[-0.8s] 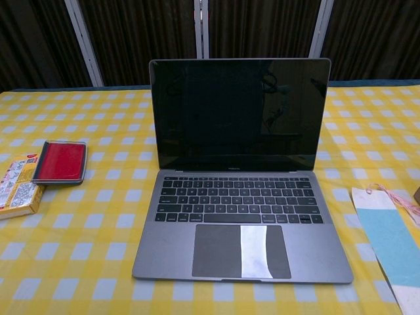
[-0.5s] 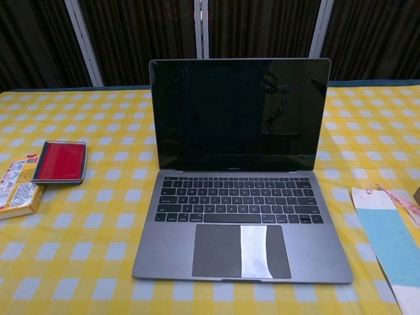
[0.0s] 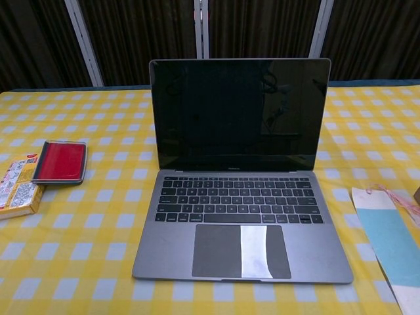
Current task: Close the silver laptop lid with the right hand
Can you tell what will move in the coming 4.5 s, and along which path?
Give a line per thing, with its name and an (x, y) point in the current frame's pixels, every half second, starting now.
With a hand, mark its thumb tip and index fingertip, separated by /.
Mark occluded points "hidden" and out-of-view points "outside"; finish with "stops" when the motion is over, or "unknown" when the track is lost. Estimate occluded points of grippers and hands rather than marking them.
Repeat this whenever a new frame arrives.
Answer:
silver laptop: (241, 173) (241, 173) (241, 173) (241, 173) (242, 185) (243, 211) (243, 228) stops
right robot hand: outside outside (299, 19)/(260, 28) (286, 42)/(245, 54) (286, 66)/(235, 83) (299, 126)/(242, 145) (314, 180)/(261, 198) (320, 201)/(271, 219) (324, 162)/(268, 177) (417, 31)/(362, 28)

